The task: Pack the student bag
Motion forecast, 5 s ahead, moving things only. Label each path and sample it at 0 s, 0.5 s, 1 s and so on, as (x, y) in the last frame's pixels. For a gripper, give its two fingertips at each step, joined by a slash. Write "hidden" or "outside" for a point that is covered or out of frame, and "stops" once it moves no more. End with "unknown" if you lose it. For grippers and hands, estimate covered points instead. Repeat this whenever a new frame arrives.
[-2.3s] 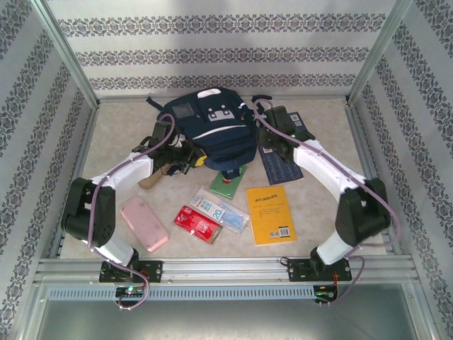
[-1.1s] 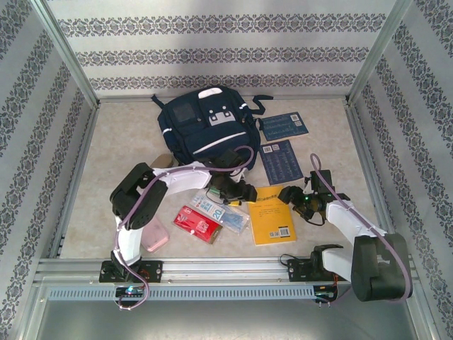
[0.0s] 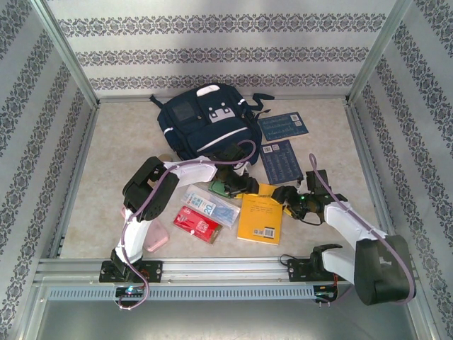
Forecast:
yellow book: (260, 214) (258, 213) (259, 209) (263, 186) (255, 172) (251, 169) (251, 151) (236, 129) (248, 134) (261, 139) (277, 165)
robot's left gripper: (247, 198)/(257, 195) (250, 197)/(258, 195) (249, 196)/(260, 193) (237, 169)/(249, 167) (245, 162)/(250, 161) (246, 161)/(246, 161) (244, 143)/(245, 142) (227, 126)/(228, 124) (227, 126)/(227, 124) (229, 136)/(238, 129) (222, 127)/(233, 126)
robot's right gripper: (271, 197)/(280, 207) (265, 190)/(272, 199) (269, 200)/(271, 203) (269, 171)/(271, 173) (260, 155)/(261, 155) (258, 153)/(259, 154) (255, 162)/(259, 162) (258, 153)/(261, 157) (248, 139)/(248, 144) (267, 147)/(268, 149) (282, 170)/(285, 171)

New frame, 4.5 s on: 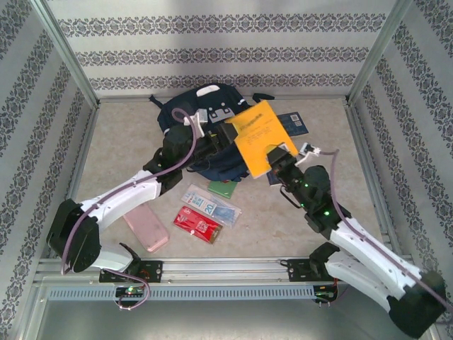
yellow book: (261, 139) (277, 165) (276, 171) (274, 173) (274, 173) (273, 175) (270, 171) (267, 165) (260, 156) (245, 143) (230, 131)
robot's left gripper: (229, 135)/(238, 128) (222, 128)/(233, 127) (222, 138)/(233, 140) (215, 129)/(227, 130) (221, 137)/(230, 136) (228, 142)/(230, 142) (231, 135)/(231, 135) (221, 97)/(221, 97) (218, 93)/(219, 93) (219, 89)/(219, 89) (220, 86)/(220, 85)
robot's right gripper: (268, 147)/(269, 149) (282, 170)/(285, 171) (282, 177)/(285, 178) (279, 178)/(282, 179) (281, 175)/(284, 176) (279, 178)/(282, 179) (282, 179)/(285, 181) (281, 174)/(284, 176) (261, 151)/(263, 153) (253, 135)/(254, 138) (238, 126)/(240, 129)

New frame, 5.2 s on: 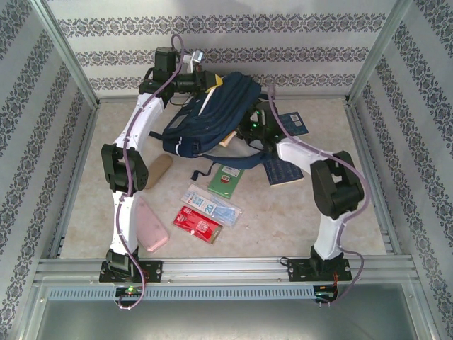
navy backpack: (214, 122) (211, 122) (208, 122) (205, 122) (205, 124) (204, 125) stops
dark navy book: (280, 162) (280, 162) (280, 162) (280, 162) (275, 163) (270, 165) (266, 166) stops
robot's left gripper: (220, 82)/(220, 82) (216, 78)/(216, 78) (203, 73)/(203, 73) (212, 90)/(212, 90) (220, 105)/(221, 105) (222, 105)/(223, 105) (225, 115)/(233, 113) (246, 169)/(253, 169) (250, 173)/(255, 173) stops
robot's right gripper: (227, 122)/(229, 125) (205, 109)/(216, 121) (215, 111)/(233, 117) (267, 133)/(285, 140) (284, 142)/(303, 151) (277, 150)/(292, 157) (272, 157)/(283, 163) (275, 159)/(283, 164) (276, 159)/(282, 163) (273, 153)/(278, 157) (273, 156)/(274, 156)

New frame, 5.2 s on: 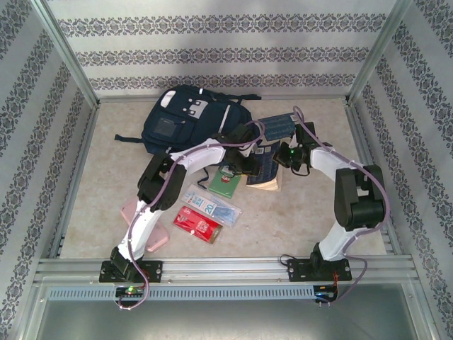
dark navy book: (265, 165) (269, 164) (260, 156) (258, 153) (253, 129) (249, 108) (249, 102) (259, 107) (289, 123) (292, 142) (291, 151)
robot's left gripper: (249, 175)/(256, 175) (238, 162)/(249, 159) (248, 153)/(257, 145) (254, 144)/(255, 143) (246, 120)/(246, 119) (234, 95)/(234, 93) (238, 99)/(238, 98) (241, 99)/(241, 98) (234, 122)/(244, 116) (216, 116)/(228, 113) (222, 124)/(231, 120)
robot's right gripper: (275, 159)/(276, 159) (282, 163)/(283, 164) (274, 152)/(274, 152) (270, 149)/(272, 151) (274, 145)/(287, 157) (255, 128)/(258, 138) (257, 108)/(258, 116) (261, 110)/(262, 111) (301, 131)/(302, 132) (300, 149)/(302, 151) (299, 154)/(301, 156)

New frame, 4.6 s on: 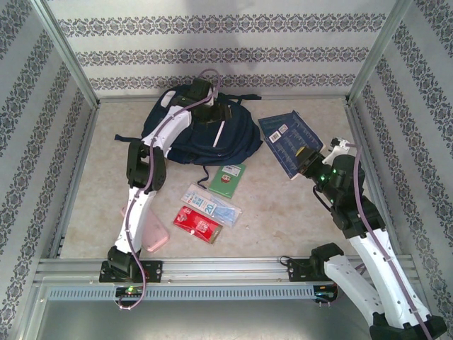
navy backpack: (201, 126) (201, 126) (201, 126) (204, 127) (210, 128) (216, 127) (221, 127) (213, 123) (210, 123) (199, 122) (191, 124)
dark navy book: (291, 145) (291, 153) (286, 154) (285, 155) (278, 153) (257, 145) (234, 135) hidden hidden hidden hidden
robot's left gripper: (215, 119)/(227, 116) (224, 123)/(232, 120) (228, 127)/(234, 125) (230, 122)/(231, 122) (223, 100)/(223, 100) (228, 95)/(228, 95) (231, 94)/(231, 94) (218, 87)/(218, 87) (208, 85)/(209, 85) (202, 91)/(202, 91) (198, 92)/(200, 90)
robot's right gripper: (301, 150)/(302, 151) (298, 155)/(300, 157) (294, 156)/(296, 157) (295, 158)/(296, 160) (287, 158)/(288, 160) (266, 149)/(267, 150) (240, 132)/(241, 133) (218, 122)/(233, 132) (229, 125)/(245, 129) (258, 116)/(272, 121) (274, 117)/(281, 123)

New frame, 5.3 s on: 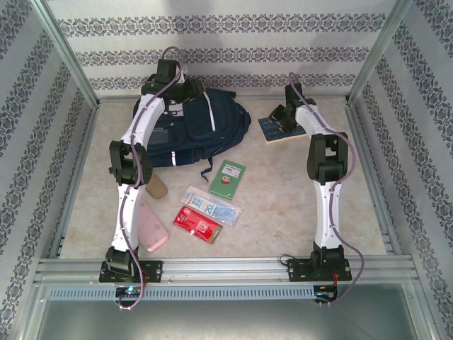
teal-blue book: (283, 127) (285, 141) (285, 164) (285, 172) (285, 176) (285, 175) (285, 174) (277, 168) (267, 161) (254, 158) (239, 162)
robot's left gripper: (196, 94)/(202, 90) (209, 98)/(220, 93) (232, 114)/(244, 112) (251, 147)/(263, 146) (262, 164)/(274, 164) (266, 168)/(276, 169) (267, 170)/(276, 170) (266, 170)/(275, 171) (248, 154)/(260, 151) (230, 150)/(244, 147) (224, 162)/(232, 160)
robot's right gripper: (272, 120)/(280, 127) (275, 135)/(282, 142) (275, 160)/(285, 167) (284, 173)/(297, 184) (295, 177)/(303, 188) (294, 178)/(300, 187) (290, 169)/(295, 177) (290, 172)/(291, 173) (284, 164)/(285, 165) (260, 156)/(260, 157) (245, 164)/(246, 164)

